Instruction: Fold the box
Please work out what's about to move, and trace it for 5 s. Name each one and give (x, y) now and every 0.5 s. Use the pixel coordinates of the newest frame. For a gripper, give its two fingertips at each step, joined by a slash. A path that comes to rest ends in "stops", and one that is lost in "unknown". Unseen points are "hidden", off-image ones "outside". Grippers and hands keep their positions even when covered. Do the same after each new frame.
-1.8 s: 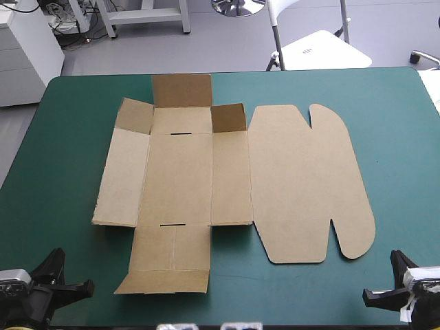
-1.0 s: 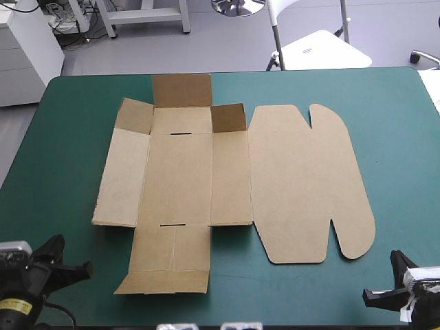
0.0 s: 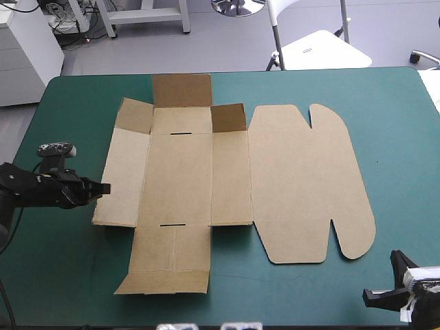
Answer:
brown cardboard box: (232, 184) (232, 184) (232, 184) (232, 184) (232, 184) (232, 184) (232, 184) (232, 184) (231, 188) (227, 199) (227, 208)
left gripper: (94, 192)/(109, 188) (90, 187)/(100, 186) (91, 187)/(101, 186) (91, 186)/(103, 181) (88, 187)/(108, 178) (103, 188)/(122, 176) (113, 186)/(126, 178) (122, 185)/(129, 180) (133, 178)/(136, 175) (148, 160)/(151, 160) (167, 149)/(170, 150)

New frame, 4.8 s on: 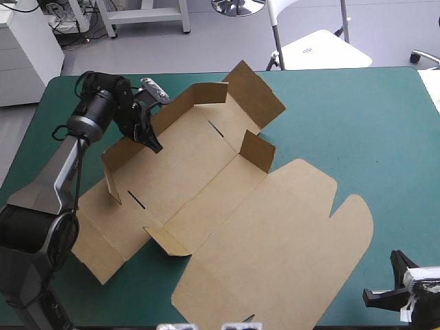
brown cardboard box: (224, 206) (232, 212) (241, 218) (245, 223) (244, 226) (239, 226) (235, 227) (233, 227) (235, 227) (230, 229) (227, 229)
left gripper: (157, 150)/(160, 150) (183, 148)/(186, 149) (209, 146)/(212, 148) (219, 150)/(221, 153) (216, 155)/(218, 159) (213, 157)/(214, 162) (210, 160)/(211, 164) (209, 161)/(210, 165) stops
right gripper: (365, 297)/(395, 252) (365, 297)/(395, 252) (365, 297)/(395, 252) (365, 297)/(395, 252) (365, 289)/(396, 246) (366, 270)/(396, 231) (367, 252)/(396, 216) (352, 209)/(379, 182) (321, 140)/(343, 127) (312, 143)/(325, 132) (310, 172)/(315, 155)

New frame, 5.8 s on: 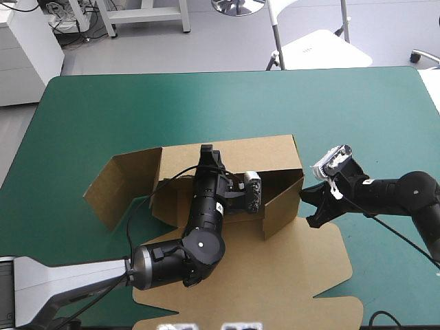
right gripper: (309, 221)/(300, 195) (311, 222)/(301, 199) (313, 222)/(301, 203) (313, 213)/(303, 197) (308, 173)/(307, 162) (303, 134)/(311, 128) (302, 125)/(311, 123) (306, 141)/(314, 138) (312, 174)/(320, 163) (313, 196)/(315, 180) (316, 207)/(309, 192)

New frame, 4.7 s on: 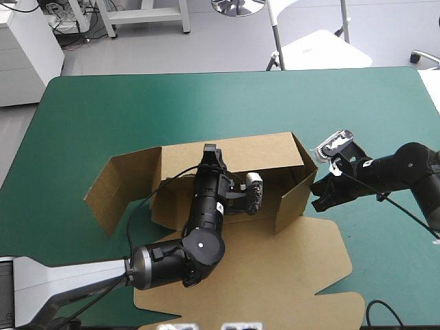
brown cardboard box: (225, 228) (225, 228) (225, 228) (225, 228) (225, 228) (224, 228) (223, 228) (220, 228) (220, 227) (226, 220) (233, 210)
left gripper: (212, 163)/(213, 167) (212, 163)/(213, 167) (212, 163)/(213, 167) (212, 163)/(213, 168) (212, 164)/(213, 168) (213, 163)/(213, 167) (213, 163)/(214, 167) (214, 163)/(215, 167) (223, 149)/(219, 175) (230, 139)/(222, 181) (230, 138)/(222, 181)
right gripper: (313, 206)/(311, 188) (318, 209)/(307, 197) (314, 209)/(301, 197) (309, 208)/(294, 196) (303, 207)/(287, 194) (298, 203)/(288, 185) (292, 199)/(289, 176) (284, 194)/(284, 171) (278, 188)/(280, 165) (279, 173)/(285, 155) (282, 152)/(291, 142)

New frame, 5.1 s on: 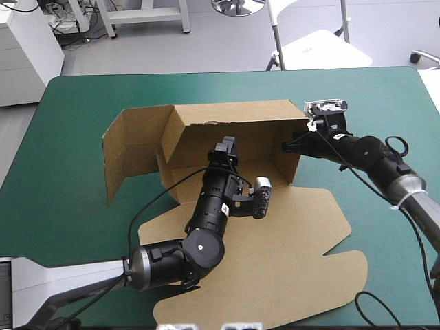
brown cardboard box: (234, 207) (238, 206) (238, 206) (238, 206) (238, 206) (244, 216) (261, 231) (259, 226) (265, 227) stops
left gripper: (230, 138)/(222, 181) (207, 146)/(209, 185) (163, 155)/(187, 190) (92, 143)/(104, 177) (73, 145)/(83, 170) (73, 143)/(83, 165) (75, 141)/(84, 163) stops
right gripper: (283, 146)/(293, 138) (286, 146)/(296, 139) (287, 146)/(297, 140) (287, 146)/(298, 140) (287, 147)/(298, 141) (292, 150)/(301, 145) (303, 161)/(312, 157) (288, 138)/(304, 143) (285, 134)/(303, 142) (285, 132)/(296, 145) (290, 139)/(300, 152)

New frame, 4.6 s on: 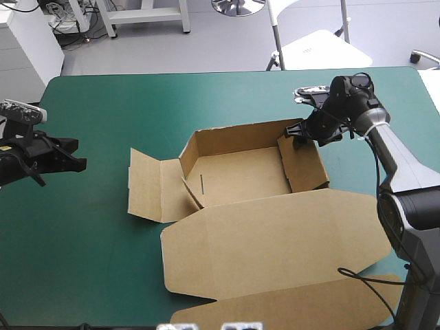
brown cardboard box: (265, 229) (265, 229) (265, 229) (266, 230) (267, 231) (267, 232) (281, 214) (283, 195) (247, 178) (246, 181) (253, 184)
left gripper: (77, 142)/(85, 164) (77, 142)/(86, 164) (77, 142)/(86, 164) (77, 142)/(86, 164) (78, 142)/(86, 164) (78, 142)/(86, 164) (79, 140)/(87, 156) (84, 141)/(92, 147) (92, 148)/(97, 147) (132, 140)/(135, 138) (153, 133)/(156, 132)
right gripper: (285, 132)/(296, 145) (291, 140)/(301, 153) (297, 148)/(306, 161) (298, 153)/(309, 166) (296, 157)/(311, 168) (294, 160)/(313, 171) (309, 149)/(326, 152) (323, 141)/(339, 135) (311, 134)/(325, 124) (292, 124)/(307, 118) (287, 121)/(302, 117)

